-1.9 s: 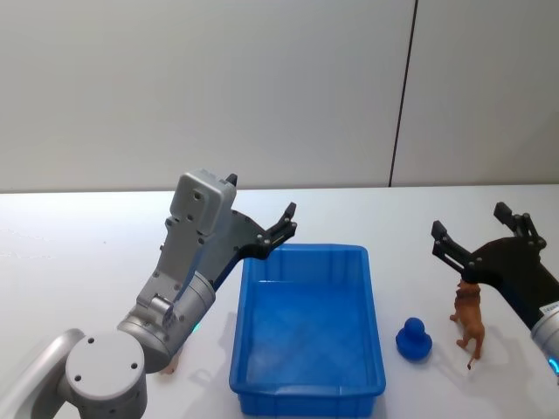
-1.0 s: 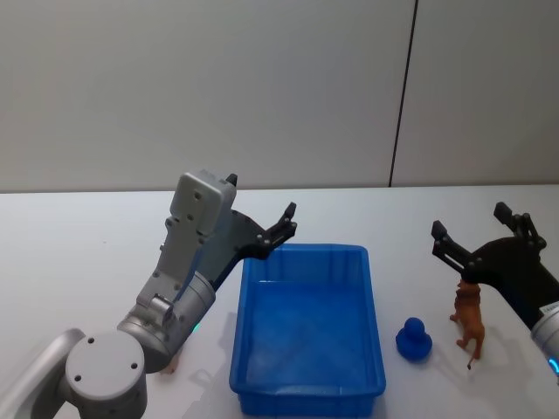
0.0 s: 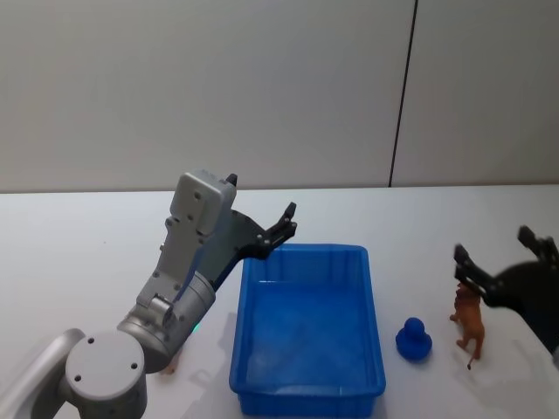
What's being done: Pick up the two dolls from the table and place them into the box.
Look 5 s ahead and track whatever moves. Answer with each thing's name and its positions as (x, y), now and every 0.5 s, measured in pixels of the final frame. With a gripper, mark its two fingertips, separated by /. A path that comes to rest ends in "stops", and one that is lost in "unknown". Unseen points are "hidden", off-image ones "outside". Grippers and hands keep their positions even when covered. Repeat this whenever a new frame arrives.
brown toy lion: (469, 316) (469, 316) (469, 316) (469, 316) (467, 310) (462, 307) (464, 296) (467, 258) (444, 224) (398, 234) (345, 271)
robot's right gripper: (460, 255)/(520, 237) (481, 303)/(542, 284) (468, 312)/(524, 293) (446, 322)/(498, 305) (441, 328)/(486, 316) (448, 327)/(472, 321) (454, 319)/(468, 315) (457, 278)/(472, 274) (434, 239)/(449, 234) (386, 251)/(401, 245) (336, 291)/(349, 285)

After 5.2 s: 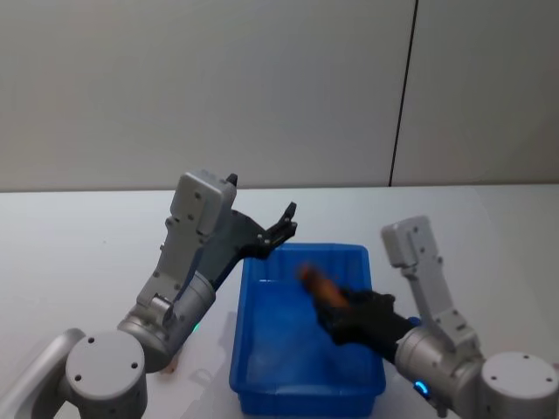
brown toy lion: (324, 291) (292, 363) stops
blue toy duck: (414, 340) (414, 340) (414, 340) (414, 340) (414, 340) (414, 340) (414, 340) (414, 340) (411, 337) (412, 324) (406, 280)
robot's right gripper: (319, 304)/(339, 295) (296, 322)/(337, 301) (325, 278)/(374, 257) (399, 269)/(450, 251) (424, 319)/(473, 297) (413, 337)/(460, 314) (397, 346)/(442, 322) (386, 347)/(427, 324) (391, 342)/(413, 329) (393, 328)/(411, 317) (389, 273)/(404, 265)

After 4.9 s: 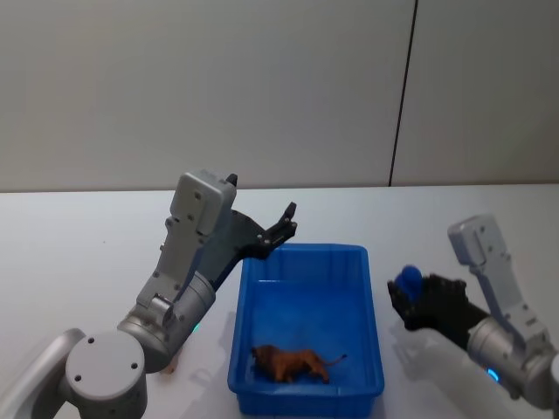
blue toy duck: (411, 287) (383, 249) (358, 276) (344, 336) (329, 351) stops
robot's left gripper: (235, 176)/(290, 204) (235, 176)/(290, 205) (235, 176)/(290, 205) (235, 176)/(290, 204) (235, 176)/(290, 205) (235, 176)/(290, 205) (234, 176)/(290, 205) (209, 192)/(265, 219) (166, 241)/(223, 264) (140, 299)/(195, 318) (139, 331)/(188, 349)
robot's right gripper: (393, 288)/(409, 280) (366, 251)/(378, 244) (344, 281)/(351, 275) (325, 314)/(347, 297) (316, 305)/(354, 275) (333, 250)/(376, 226) (366, 244)/(409, 230) (395, 265)/(437, 263) (422, 293)/(463, 302) (431, 306)/(472, 318) (434, 310)/(474, 323)

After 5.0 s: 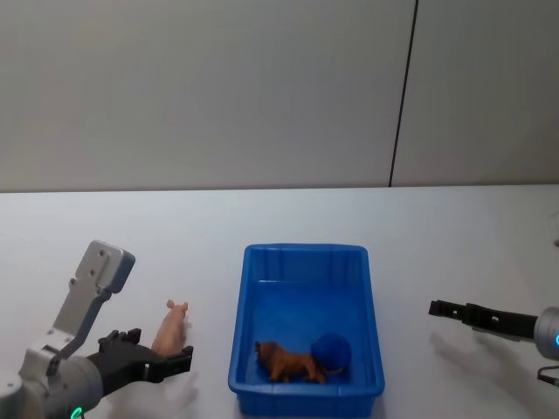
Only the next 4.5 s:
pink toy pig: (170, 337) (165, 333) (159, 329) (158, 313) (167, 276) (197, 251) (240, 235) (310, 295) (329, 307) (329, 305)
robot's left gripper: (139, 331)/(188, 349) (142, 332)/(186, 348) (153, 334)/(176, 343) (155, 322)/(174, 329) (162, 280)/(182, 288) (199, 248)/(217, 257) (246, 241)/(261, 252) (296, 246)/(313, 262) (336, 251)/(356, 278) (336, 246)/(356, 274)

